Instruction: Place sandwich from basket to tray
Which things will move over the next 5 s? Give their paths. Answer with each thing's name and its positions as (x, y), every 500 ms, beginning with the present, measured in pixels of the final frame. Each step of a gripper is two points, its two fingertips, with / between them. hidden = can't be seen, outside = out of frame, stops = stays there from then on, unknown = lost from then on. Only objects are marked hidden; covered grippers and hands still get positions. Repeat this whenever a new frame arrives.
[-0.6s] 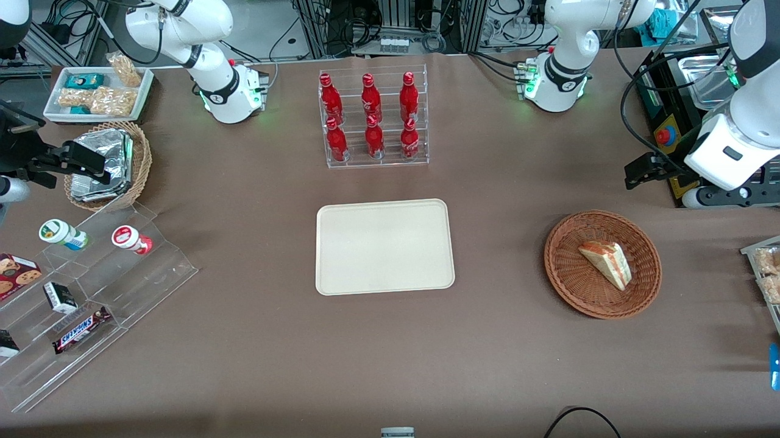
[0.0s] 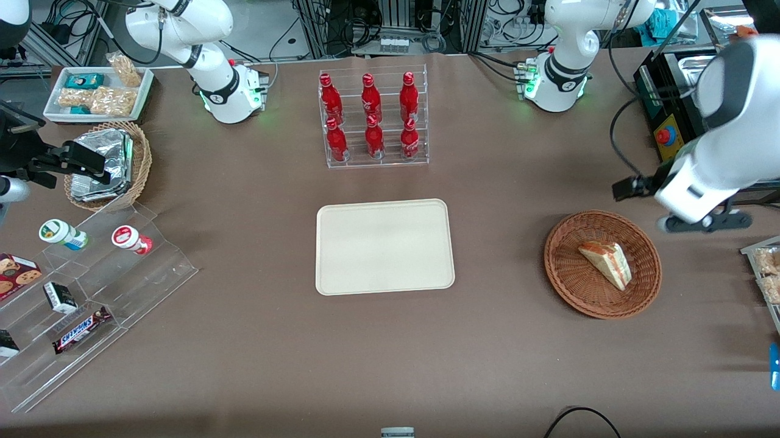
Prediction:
triangular sandwich: (608, 263) (608, 263) (608, 263) (608, 263) (608, 263) (605, 257) (584, 248) (495, 252) (418, 254) (387, 254) (386, 253)
gripper: (619, 197)/(664, 194) (606, 236)/(644, 232) (609, 253)/(634, 231) (607, 267)/(623, 240) (596, 266)/(611, 242) (608, 251)/(615, 243) (582, 233)/(587, 231) (493, 229)/(498, 228) (413, 235)/(418, 234) (384, 235)/(388, 235) (377, 234)/(387, 232)

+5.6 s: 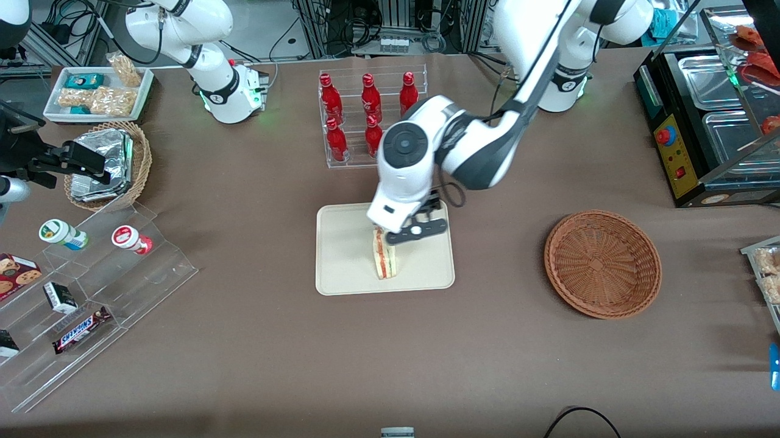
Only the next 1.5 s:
gripper: (388, 224)/(424, 215) (457, 227)/(494, 217) (544, 198)/(586, 194) (617, 179)/(662, 178)

